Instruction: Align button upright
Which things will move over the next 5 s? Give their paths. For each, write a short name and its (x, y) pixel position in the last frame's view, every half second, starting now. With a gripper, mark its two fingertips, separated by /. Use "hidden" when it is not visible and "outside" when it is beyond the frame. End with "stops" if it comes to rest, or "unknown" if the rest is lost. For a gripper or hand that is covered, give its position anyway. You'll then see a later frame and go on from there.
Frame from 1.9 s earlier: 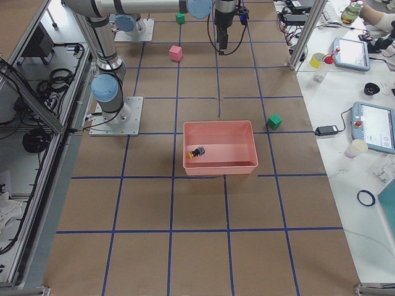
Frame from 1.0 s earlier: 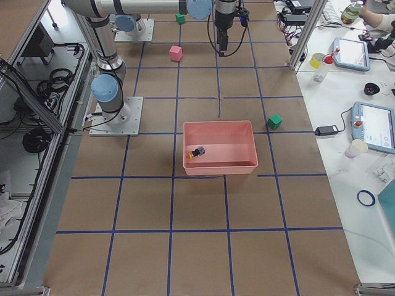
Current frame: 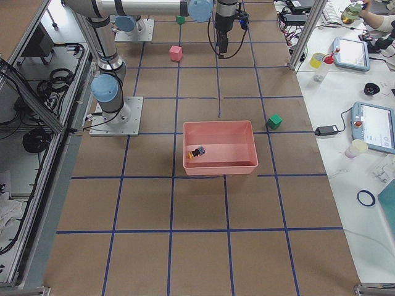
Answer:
robot's right gripper: (219, 47)/(221, 59) (223, 70)/(227, 83) (222, 100)/(228, 115) (214, 123)/(221, 137) (213, 131)/(221, 145) (207, 136)/(215, 151) (204, 143)/(212, 157) (203, 144)/(211, 158) (203, 151)/(207, 159) (205, 155)/(205, 155) (210, 149)/(210, 149)

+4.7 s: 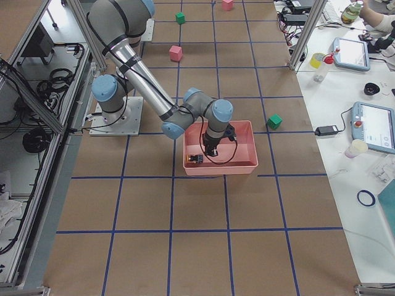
robot's right gripper: (206, 154)/(206, 154) (215, 143)/(215, 143) (221, 136)/(221, 136) (212, 134)/(216, 144) (204, 132)/(210, 148) (200, 137)/(205, 153) (198, 139)/(200, 154) (196, 141)/(198, 156) (197, 144)/(200, 159) stops

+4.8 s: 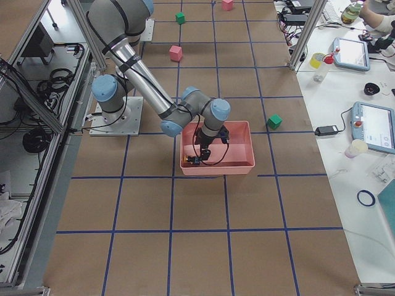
robot's right gripper: (196, 145)/(200, 160) (198, 145)/(203, 159) (199, 144)/(206, 159) (199, 145)/(207, 159) (205, 144)/(212, 158) (209, 143)/(216, 157) (210, 143)/(216, 157) (205, 147)/(211, 161) (200, 147)/(206, 162) (196, 146)/(201, 161) (194, 146)/(199, 161)

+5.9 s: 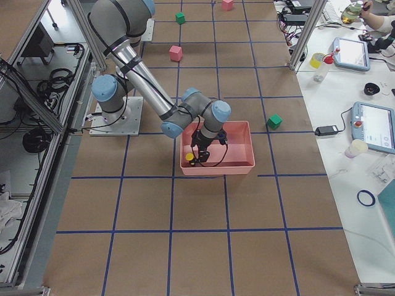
robot's right gripper: (193, 147)/(197, 162) (192, 148)/(197, 162) (194, 147)/(198, 162) (195, 147)/(199, 162) (194, 148)/(197, 162) (193, 150)/(196, 164) (195, 155)/(195, 160) (198, 154)/(198, 154) (201, 153)/(202, 157) (197, 146)/(200, 161) (193, 145)/(195, 161)

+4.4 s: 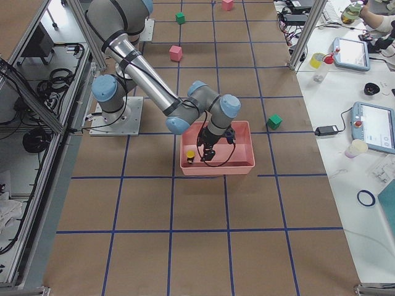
yellow-capped black push button: (191, 157) (191, 156) (191, 156) (191, 156) (193, 154) (196, 152) (208, 142) (230, 125) (249, 97) (258, 76) (256, 64)
robot's right gripper: (198, 147)/(201, 161) (193, 145)/(195, 161) (191, 145)/(192, 161) (189, 148)/(189, 162) (188, 150)/(188, 160) (189, 151)/(189, 157) (202, 143)/(202, 150) (226, 123)/(228, 131) (250, 96)/(254, 101) (256, 66)/(261, 69) (253, 53)/(258, 56)

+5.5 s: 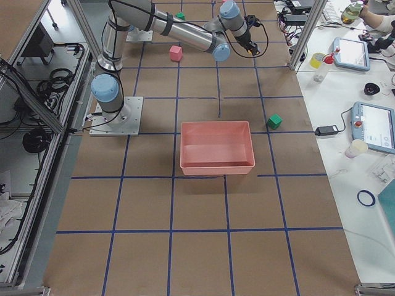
yellow-capped black push button: (253, 52) (250, 54) (246, 57) (243, 59) (242, 60) (240, 61) (238, 61) (236, 62) stops
robot's left gripper: outside outside outside outside outside outside outside outside outside outside outside/(216, 3)
robot's right gripper: (250, 52)/(255, 54) (246, 56)/(250, 59) (241, 59)/(245, 63) (238, 60)/(241, 63) (236, 61)/(239, 64) (235, 61)/(238, 65) (235, 61)/(237, 65) (234, 59)/(237, 64) (232, 55)/(236, 63) (230, 49)/(234, 59) (234, 55)/(237, 65)

